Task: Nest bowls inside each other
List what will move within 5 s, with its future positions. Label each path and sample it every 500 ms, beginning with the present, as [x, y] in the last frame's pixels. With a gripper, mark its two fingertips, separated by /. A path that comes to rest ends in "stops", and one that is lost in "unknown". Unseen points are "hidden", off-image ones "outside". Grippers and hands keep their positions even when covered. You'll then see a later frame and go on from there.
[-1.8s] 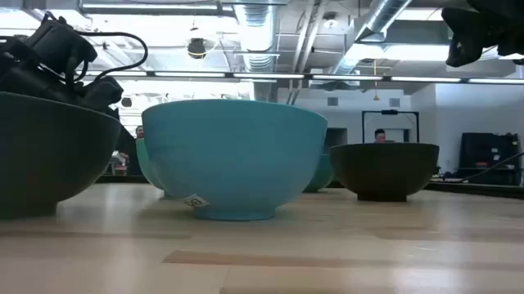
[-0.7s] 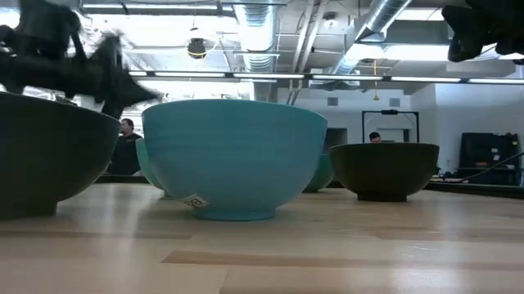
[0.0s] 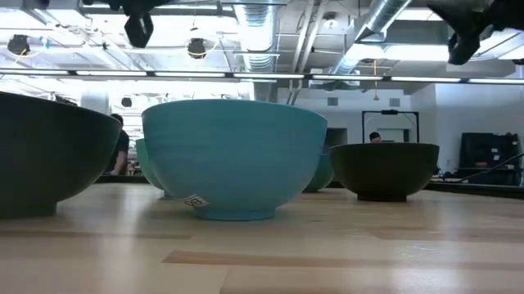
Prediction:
robot's left gripper: outside [150, 79]/[150, 79] [129, 134]/[129, 134] [167, 98]/[167, 98] [193, 79]/[193, 79] [193, 52]/[192, 52] [194, 56]/[194, 55] [195, 55]/[195, 55] [195, 55]/[195, 55] [193, 60]/[193, 59] [193, 60]/[193, 60]
robot's right gripper: outside/[427, 4] [427, 17]/[417, 31] [424, 10]/[412, 27] [409, 9]/[401, 26] [393, 25]/[389, 38] [361, 32]/[366, 51] [343, 4]/[350, 32] [349, 28]/[354, 45] [407, 95]/[411, 111] [405, 151]/[408, 157] [390, 157]/[396, 163]

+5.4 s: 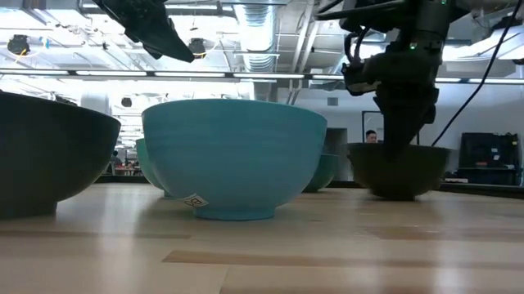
black bowl: [399, 171] [382, 149] [347, 140] [309, 135] [294, 142] [291, 149] [297, 152] [300, 153] [306, 150] [313, 149] [316, 151]
green bowl: [304, 172] [304, 172] [304, 172] [304, 172] [302, 172] [302, 172] [306, 172] [307, 172] [309, 172] [313, 172] [317, 172]
robot's right gripper: [389, 160]/[390, 161] [366, 136]/[367, 137] [335, 118]/[336, 118] [293, 118]/[294, 119] [283, 115]/[288, 117] [288, 156]/[298, 156] [287, 148]/[292, 147] [287, 135]/[297, 135] [289, 134]/[290, 134] [299, 136]/[299, 136] [310, 137]/[311, 137]

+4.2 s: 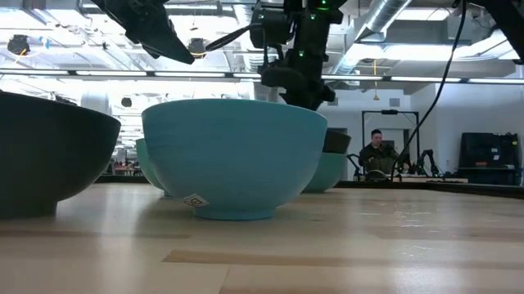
black bowl: [310, 149] [314, 150] [318, 151] [322, 153] [325, 153] [328, 154] [329, 158] stops
green bowl: [310, 172] [315, 172] [319, 172] [323, 172] [327, 172] stops
robot's left gripper: [193, 62]/[193, 62] [199, 56]/[199, 56] [199, 56]/[199, 56] [199, 56]/[199, 56] [199, 56]/[199, 56] [199, 56]/[199, 56] [199, 55]/[199, 55] [205, 46]/[205, 46] [176, 63]/[176, 63] [147, 102]/[143, 99] [139, 123]/[122, 122]
robot's right gripper: [295, 135]/[296, 135] [307, 137]/[308, 137] [313, 138]/[314, 138] [305, 137]/[308, 137] [310, 138]/[312, 138] [315, 146]/[319, 146] [297, 133]/[305, 132] [267, 117]/[278, 121] [262, 93]/[272, 98] [257, 31]/[269, 40] [302, 41]/[313, 45]

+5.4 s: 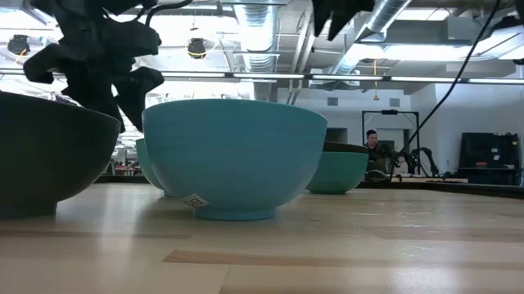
black bowl: [330, 163] [330, 163] [330, 163] [330, 163] [330, 163] [323, 162] [316, 162] [312, 161] [307, 161] stops
green bowl: [330, 172] [330, 172] [330, 172] [330, 172] [330, 172] [323, 172] [316, 171] [311, 171] [307, 171] stops
robot's left gripper: [143, 132]/[122, 134] [148, 133]/[130, 135] [174, 78]/[164, 73] [175, 75]/[169, 70] [176, 76]/[170, 70] [176, 77]/[172, 71] [176, 77]/[173, 72] [175, 79]/[172, 73] [135, 115]/[122, 113] [148, 119]/[133, 119] [148, 141]/[129, 143]
robot's right gripper: [317, 37]/[330, 41] [331, 46]/[346, 50] [345, 88]/[359, 90] [371, 121]/[376, 122] [357, 147]/[357, 147] [336, 163]/[336, 163] [320, 154]/[320, 154] [314, 140]/[318, 141] [318, 108]/[335, 113] [323, 107]/[340, 112] [326, 109]/[343, 114]

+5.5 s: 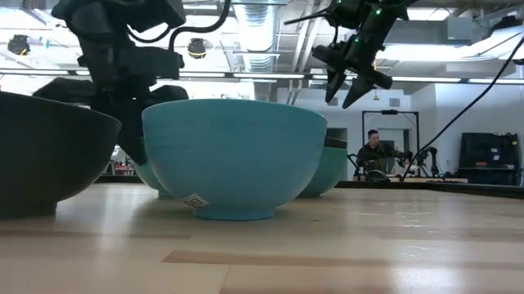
green bowl: [180, 167] [214, 88] [265, 85] [291, 97] [295, 119] [297, 142] [297, 147] stops
robot's left gripper: [148, 163]/[142, 164] [194, 93]/[193, 93] [243, 98]/[242, 98] [273, 105]/[273, 105] [283, 113]/[282, 113] [282, 111]/[277, 112] [271, 96]/[267, 95] [254, 44]/[253, 41] [103, 94]/[90, 90] [68, 100]/[32, 89] [46, 136]/[15, 129]
robot's right gripper: [326, 103]/[343, 109] [338, 105]/[355, 110] [356, 115]/[373, 119] [374, 97]/[392, 101] [374, 97]/[392, 101] [375, 97]/[392, 101] [372, 98]/[389, 104] [368, 96]/[384, 102] [365, 95]/[383, 102] stops

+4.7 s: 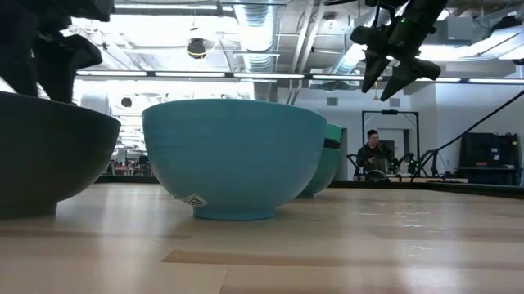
black bowl: [296, 161] [296, 161] [296, 161] [296, 161] [296, 161] [296, 161] [296, 159] [307, 159] stops
green bowl: [297, 147] [297, 147] [297, 147] [297, 147] [297, 147] [297, 147] [296, 145] [308, 144] stops
black bowl: [16, 153] [16, 153] [10, 153] [136, 54] [250, 78] [289, 104] [289, 127] [309, 133] stops
robot's left gripper: [64, 111]/[32, 102] [52, 140]/[25, 134] [54, 146]/[53, 145] [158, 61]/[158, 61] [252, 80]/[252, 80] [287, 103]/[287, 103] [286, 117]/[286, 117] [305, 110]/[306, 109] [300, 78]/[300, 73] [273, 35]/[274, 34] [188, 90]/[188, 86]
robot's right gripper: [363, 93]/[381, 101] [362, 93]/[381, 101] [362, 93]/[381, 101] [363, 93]/[381, 101] [376, 81]/[395, 89] [399, 68]/[418, 76] stops

